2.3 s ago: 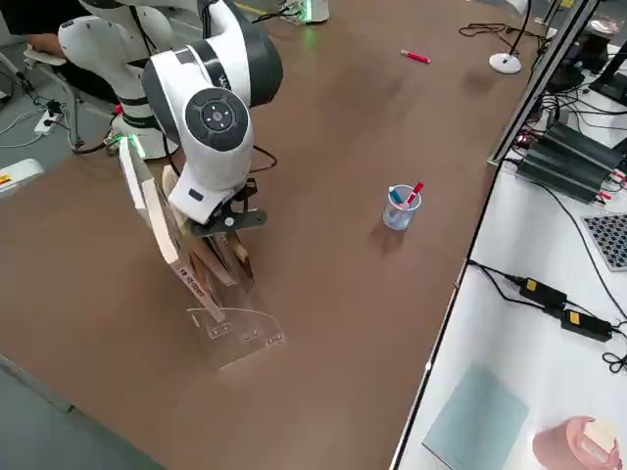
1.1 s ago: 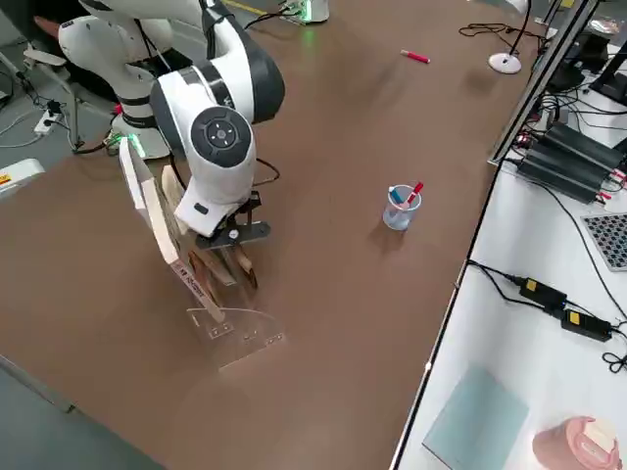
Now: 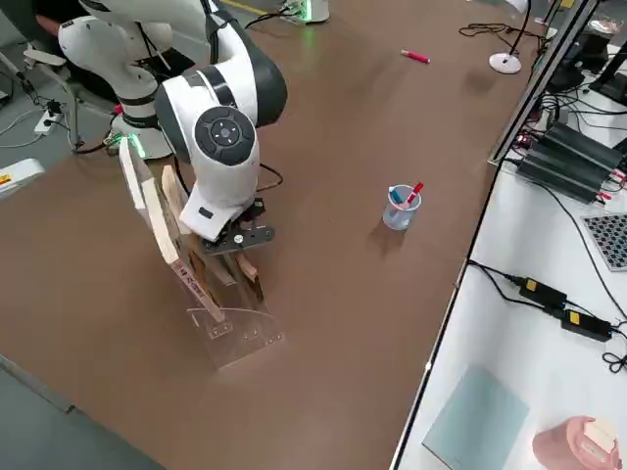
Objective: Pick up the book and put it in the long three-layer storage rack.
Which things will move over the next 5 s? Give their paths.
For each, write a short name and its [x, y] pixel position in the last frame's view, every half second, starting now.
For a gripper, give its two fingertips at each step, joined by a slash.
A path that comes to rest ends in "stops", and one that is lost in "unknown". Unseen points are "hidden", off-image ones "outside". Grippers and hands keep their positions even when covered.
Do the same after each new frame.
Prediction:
robot's right gripper: [228, 226]/[235, 224] [230, 232]/[237, 231] [234, 234]/[240, 233] [231, 234]/[245, 232] [222, 235]/[255, 228] [219, 229]/[260, 220] [224, 209]/[266, 201] [233, 203]/[274, 193] [263, 195]/[296, 177] [295, 185]/[320, 162] [320, 167]/[338, 144]

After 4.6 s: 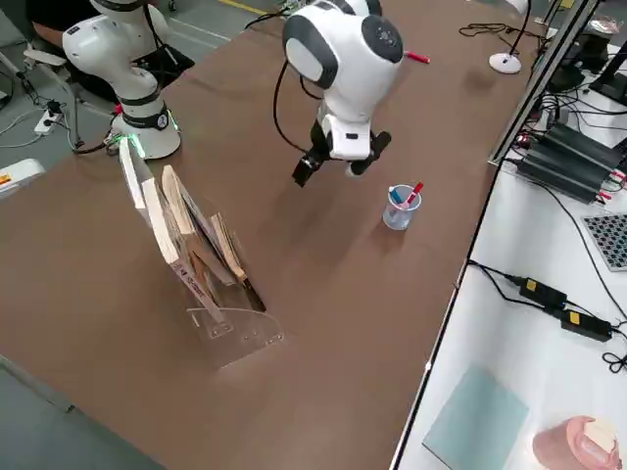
robot's right gripper: [301, 181]/[324, 158] [323, 165]/[340, 141] [335, 146]/[351, 124] [336, 126]/[353, 106] [337, 92]/[355, 74] [333, 60]/[350, 46] [333, 54]/[349, 40] [334, 54]/[349, 38] [335, 67]/[350, 48] [335, 63]/[349, 44] [339, 54]/[352, 35]

